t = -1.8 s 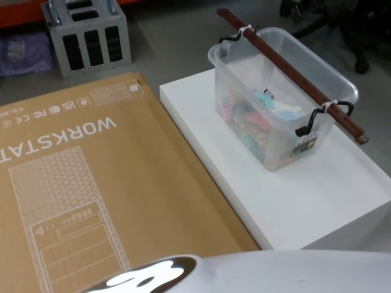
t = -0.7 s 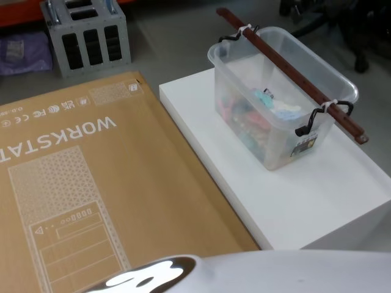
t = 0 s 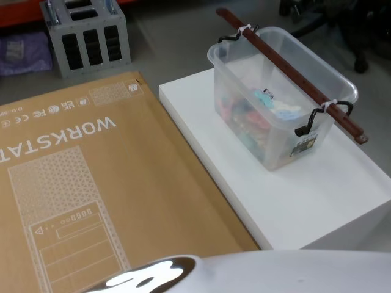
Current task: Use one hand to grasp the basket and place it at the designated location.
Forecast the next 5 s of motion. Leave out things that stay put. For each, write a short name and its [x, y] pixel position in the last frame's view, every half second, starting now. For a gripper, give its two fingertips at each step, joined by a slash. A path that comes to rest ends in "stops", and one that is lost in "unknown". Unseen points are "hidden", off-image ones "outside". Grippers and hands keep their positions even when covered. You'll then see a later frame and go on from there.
clear plastic basket with wooden handle: [279, 96] [277, 95] [276, 95] [276, 95] [276, 95] [276, 95] [276, 94] [277, 94] [280, 82] [279, 66] [272, 47]
black two-finger gripper: [295, 22]/[323, 12] [286, 28]/[315, 17] [276, 43]/[306, 33] [266, 65]/[296, 55] [263, 83]/[292, 71] [263, 90]/[291, 78] [267, 88]/[286, 79] [271, 85]/[282, 80] [276, 77]/[283, 74] [277, 63]/[284, 60] [271, 41]/[278, 37]

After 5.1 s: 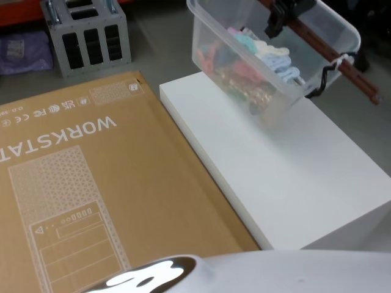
clear plastic basket with wooden handle: [271, 43] [237, 51] [203, 59] [176, 79] [147, 116] [132, 143] [120, 166] [109, 189] [107, 184] [106, 181] [110, 178]
black two-finger gripper: [270, 36]/[277, 32] [241, 38]/[246, 32] [211, 39]/[216, 33] [181, 60]/[186, 53] [151, 96]/[156, 89] [139, 125]/[141, 118] [132, 151]/[130, 144] [125, 177]/[119, 170] [122, 189]/[115, 166] [121, 201]/[112, 163] [127, 205]/[117, 163]

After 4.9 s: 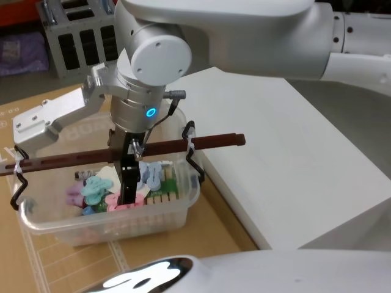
clear plastic basket with wooden handle: [108, 176] [118, 186] [118, 186] [118, 186] [118, 186] [119, 186] [120, 185] [121, 185] [121, 185] [121, 184] [123, 182]
black two-finger gripper: [126, 204]/[117, 162] [128, 206]/[120, 168] [124, 183]/[118, 143] [121, 160]/[116, 117] [121, 131]/[119, 86] [122, 122]/[121, 77] [124, 143]/[122, 99] [127, 165]/[123, 124] [129, 178]/[126, 140] [130, 186]/[129, 153] [132, 179]/[131, 155]

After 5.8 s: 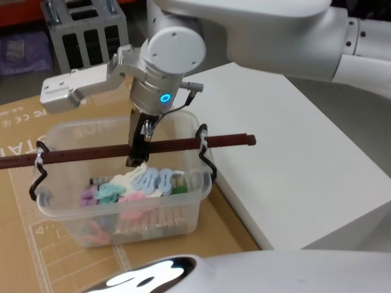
clear plastic basket with wooden handle: [126, 177] [127, 157] [147, 115] [182, 75] [226, 38] [263, 32] [277, 40] [277, 54] [276, 73] [272, 93] [269, 93]
black two-finger gripper: [134, 166]/[135, 159] [131, 146]/[133, 139] [149, 95]/[153, 89] [183, 50]/[188, 44] [227, 7]/[233, 2] outside [269, 11]/[279, 7] [271, 30]/[281, 26] [269, 48]/[280, 44] [268, 72]/[278, 68] [264, 80]/[277, 75]

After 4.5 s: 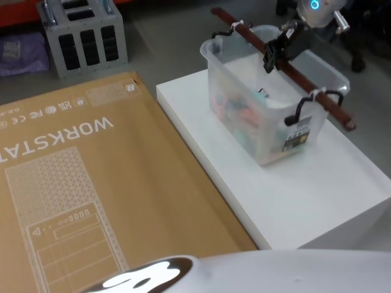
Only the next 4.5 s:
black two-finger gripper: [268, 72]/[278, 68] [264, 80]/[277, 75] [262, 72]/[291, 65] [270, 43]/[298, 34] [281, 21]/[310, 12] [287, 14]/[315, 5] stops

